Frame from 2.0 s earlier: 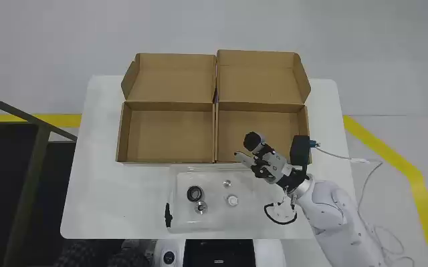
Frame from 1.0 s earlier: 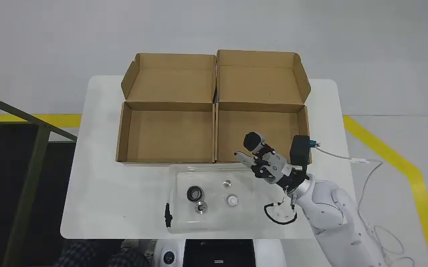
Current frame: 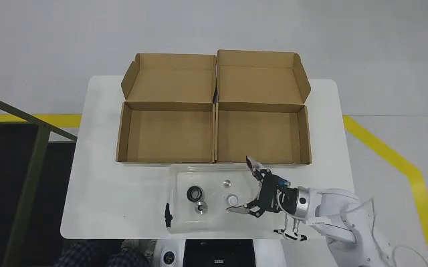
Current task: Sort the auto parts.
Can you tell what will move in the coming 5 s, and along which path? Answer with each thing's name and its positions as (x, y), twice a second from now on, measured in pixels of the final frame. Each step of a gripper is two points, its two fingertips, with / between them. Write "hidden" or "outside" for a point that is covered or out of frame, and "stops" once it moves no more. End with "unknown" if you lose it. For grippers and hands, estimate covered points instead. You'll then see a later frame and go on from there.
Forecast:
white plastic bottle: (232, 200) (232, 200) (232, 200) (231, 200) (233, 188) (234, 176) (238, 158) (244, 138) (241, 132) (236, 129) (231, 126)
robot's right gripper: (227, 211)/(243, 159) (229, 221)/(242, 172) (227, 220)/(239, 175) (225, 207)/(231, 188) (226, 203)/(229, 189) (231, 190)/(235, 174) (229, 148)/(234, 137) (241, 136)/(245, 126) (243, 129)/(249, 119) (234, 127)/(243, 118) (224, 127)/(232, 118)

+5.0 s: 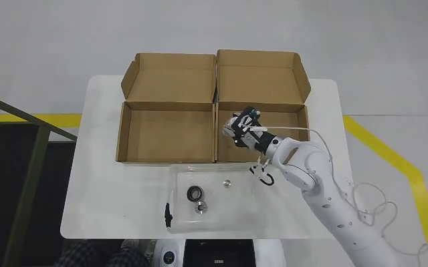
robot's right gripper: (224, 127)/(232, 118) (224, 128)/(232, 120) (222, 132)/(235, 119) (215, 139)/(247, 102) (204, 169)/(233, 122) (204, 201)/(223, 153) (210, 212)/(225, 166) (215, 212)/(230, 171) (217, 200)/(229, 172) (222, 190)/(227, 176) (221, 183)/(223, 177)

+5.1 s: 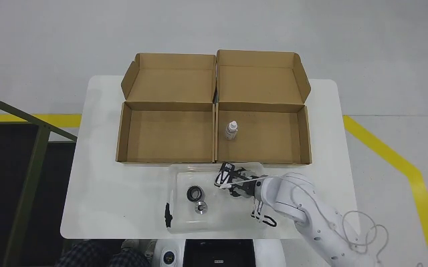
small silver-capped bottle: hidden hidden (228, 164) (230, 154) (234, 143) (243, 136) (251, 133) (251, 132) (249, 133) (248, 133) hidden
robot's right gripper: (221, 180)/(224, 174) (222, 173)/(225, 167) (222, 167)/(225, 161) (226, 155)/(230, 149) (234, 144)/(238, 138) (242, 136)/(246, 132) (247, 132)/(252, 128) (247, 132)/(250, 128) (245, 132)/(249, 128) (241, 133)/(254, 120) (235, 139)/(253, 115)

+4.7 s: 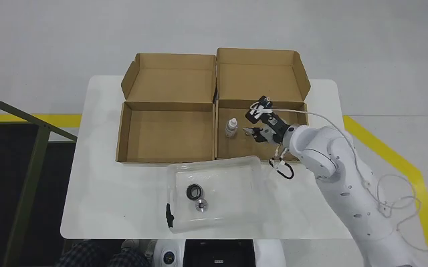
black cylindrical part: (194, 192) (194, 192) (194, 192) hidden hidden hidden hidden (191, 179) (190, 171) (194, 160) (202, 154)
robot's right gripper: (242, 130)/(258, 113) (222, 154)/(238, 127) (196, 194)/(206, 161) (189, 209)/(198, 176) (188, 207)/(197, 176) (187, 203)/(195, 178) (187, 193)/(194, 175) (185, 184)/(193, 167) (180, 179)/(190, 160) (186, 168)/(196, 149) (194, 162)/(204, 144)

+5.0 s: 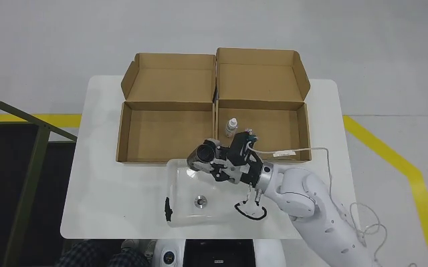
black cylindrical part: (202, 154) (196, 137) (193, 123) (194, 121) hidden hidden hidden (197, 126) stops
robot's right gripper: (194, 162)/(204, 144) (187, 144)/(198, 127) (184, 129)/(196, 113) (186, 122)/(198, 108) (188, 122)/(199, 109) (187, 127)/(198, 114) (173, 137)/(193, 108) (174, 177)/(191, 133) (188, 206)/(195, 161) (199, 215)/(201, 173) (201, 216)/(202, 178)

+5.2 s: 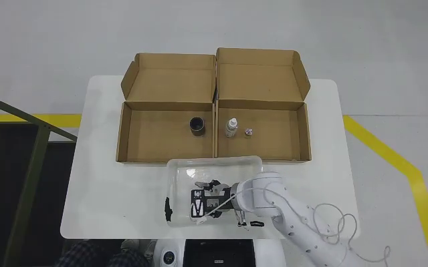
silver metal flange: hidden hidden hidden (189, 185) (192, 170) (200, 156) (205, 150) (202, 144) (198, 138) (192, 140) hidden
robot's right gripper: (199, 217)/(199, 182) (197, 208)/(197, 191) (193, 203)/(193, 190) (184, 193)/(187, 180) (182, 176)/(186, 163) (190, 160)/(196, 148) (196, 155)/(201, 143) (193, 149)/(200, 138) (189, 143)/(196, 132) (183, 142)/(189, 131) (180, 144)/(185, 134)

